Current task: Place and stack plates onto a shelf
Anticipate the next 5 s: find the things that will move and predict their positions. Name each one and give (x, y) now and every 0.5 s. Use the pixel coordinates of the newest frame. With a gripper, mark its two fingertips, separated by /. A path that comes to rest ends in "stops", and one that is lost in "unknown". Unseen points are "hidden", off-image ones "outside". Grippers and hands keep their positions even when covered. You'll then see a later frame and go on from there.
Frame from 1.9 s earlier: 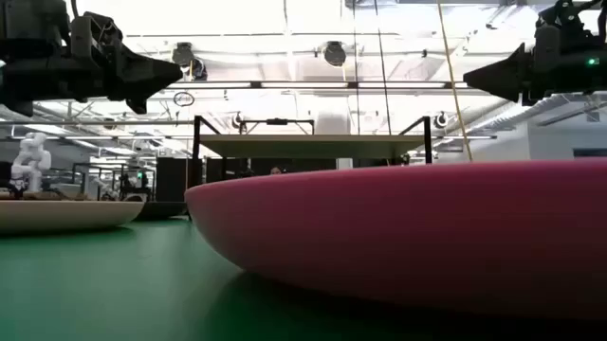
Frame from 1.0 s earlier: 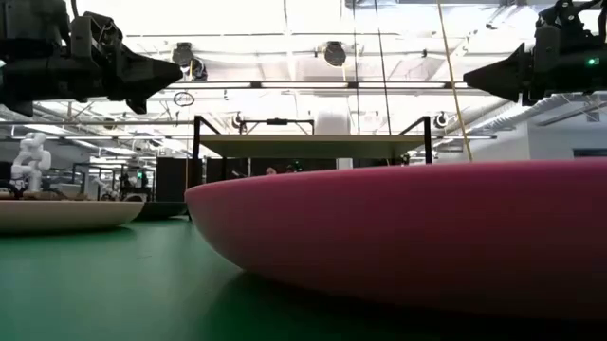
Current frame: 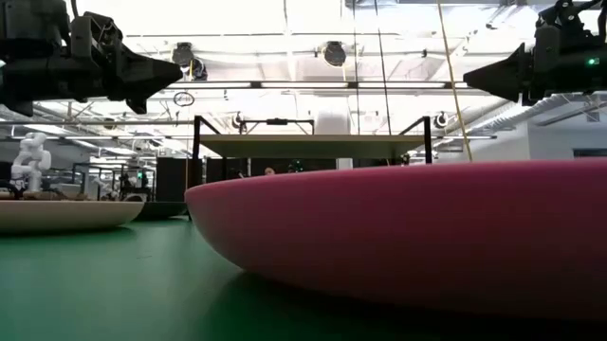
light green plate: hidden hidden hidden hidden hidden hidden hidden hidden hidden (349, 169) (342, 94)
robot's right gripper: (467, 82)/(468, 86) (467, 82)/(468, 86) (467, 82)/(468, 86) (467, 80)/(468, 84) (473, 44)/(473, 53) (451, 57)/(450, 62) (430, 141)/(424, 137) (445, 191)/(429, 180) (433, 214)/(417, 199) (417, 192)/(417, 191) (364, 95)/(364, 95)

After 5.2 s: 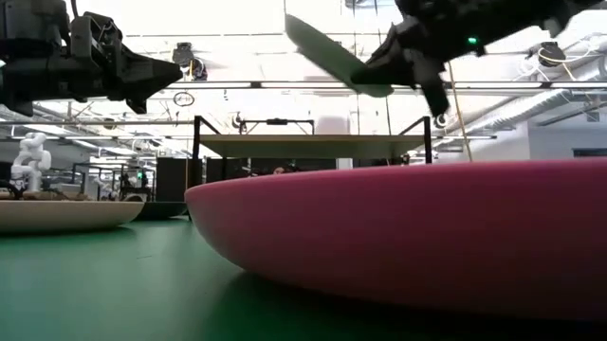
light green plate: (339, 57) (351, 96) (355, 114) (358, 126) stops
robot's left gripper: (183, 72)/(180, 67) (183, 72)/(180, 67) (183, 72)/(180, 67) (183, 72)/(180, 67) (183, 72)/(180, 67) (183, 72)/(180, 67) (183, 72)/(180, 67) (183, 71)/(180, 65) (184, 41)/(181, 34) (184, 83)/(185, 80) (157, 171)/(159, 173)
robot's right gripper: (360, 75)/(360, 75) (361, 102)/(361, 102) (362, 126)/(361, 125) (368, 129)/(367, 127) (370, 110)/(369, 106) (387, 18)/(386, 20) (411, 2)/(406, 8) outside outside outside/(409, 1) outside/(408, 6)

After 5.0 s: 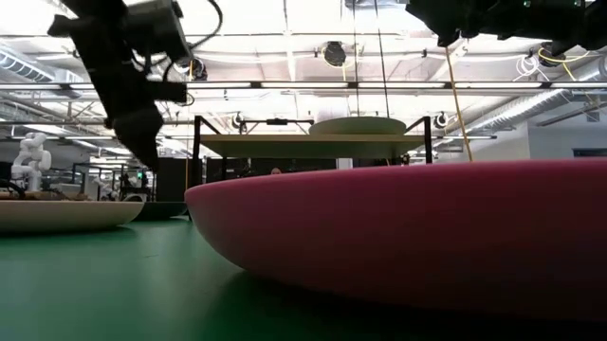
dark green plate: (139, 209) (139, 209) (138, 209) (133, 209) (117, 194) (173, 164) (247, 131) (322, 99) (342, 100) (349, 109) (356, 118)
robot's left gripper: (157, 171)/(159, 173) (149, 197)/(150, 201) (144, 212)/(145, 215) (132, 219)/(133, 223) (129, 205)/(129, 206) (168, 103)/(169, 103) (272, 13)/(273, 13) (336, 62)/(338, 64) (336, 78)/(338, 80) (345, 60)/(352, 64) (323, 17)/(331, 16)
robot's right gripper: outside/(408, 6) (415, 2)/(409, 10) (417, 1)/(410, 9) outside/(410, 8) outside/(410, 8) outside/(410, 8) outside outside outside outside outside/(433, 7)

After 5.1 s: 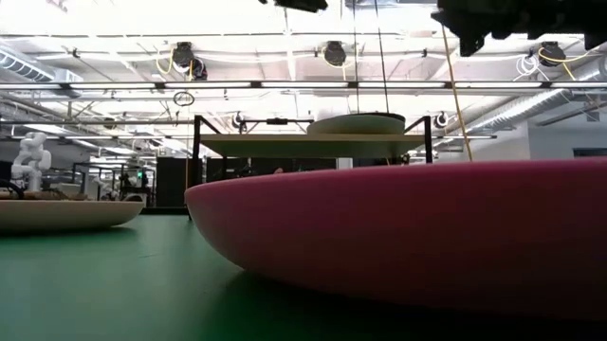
dark green plate: hidden hidden hidden hidden hidden hidden hidden hidden hidden (468, 122) (381, 65)
robot's left gripper: (313, 9)/(321, 6) (283, 21)/(290, 13) (275, 24)/(281, 12) (275, 22)/(281, 10) (276, 11)/outside (276, 11)/outside (276, 12)/outside (276, 16)/(281, 1) stops
robot's right gripper: (439, 4)/(432, 15) (436, 34)/(429, 44) (424, 80)/(419, 86) (430, 90)/(426, 94) (459, 136)/(457, 136) (491, 147)/(487, 154) (531, 137)/(519, 146) (546, 186)/(535, 190) (539, 200)/(539, 200) (474, 79)/(473, 79) (374, 54)/(374, 54)

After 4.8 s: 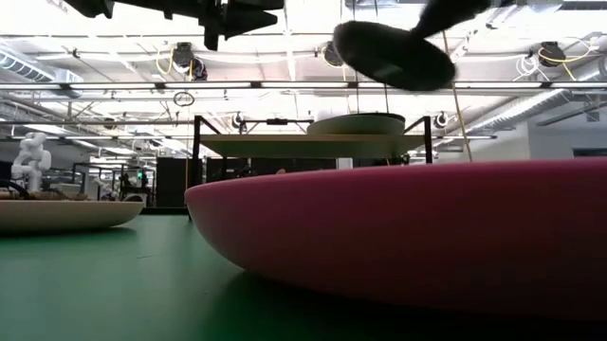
dark green plate: (394, 56) (361, 78) (359, 118) stops
robot's left gripper: (276, 18)/(281, 3) (276, 19)/(281, 3) (276, 19)/(281, 4) (275, 32)/(280, 17) (270, 47)/(275, 33) (234, 61)/(235, 48) (204, 53)/(194, 33) outside outside outside outside
robot's right gripper: (401, 43)/(401, 43) (362, 72)/(362, 72) (359, 76)/(360, 75) (372, 60)/(372, 61) (398, 24)/(397, 26) (410, 12)/(408, 15) (407, 12)/(405, 16) outside outside outside outside

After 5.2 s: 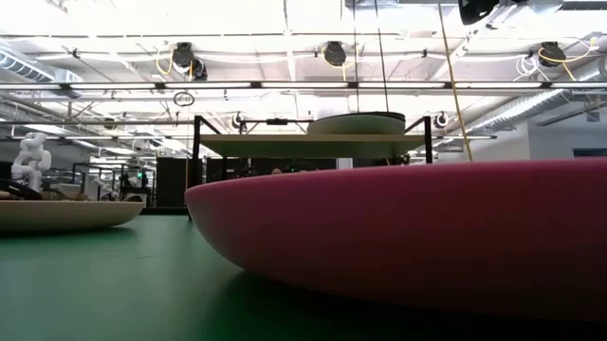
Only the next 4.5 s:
pale grey-green plate: hidden hidden (52, 49) (299, 33) (337, 69) (349, 94) (358, 109) (358, 113) stops
robot's left gripper: outside outside outside (299, 11)/(300, 11) (334, 65)/(335, 65) (338, 94)/(338, 95) (342, 87)/(342, 91) outside outside outside
robot's right gripper: outside outside outside outside outside outside outside outside outside (440, 24)/(439, 28)

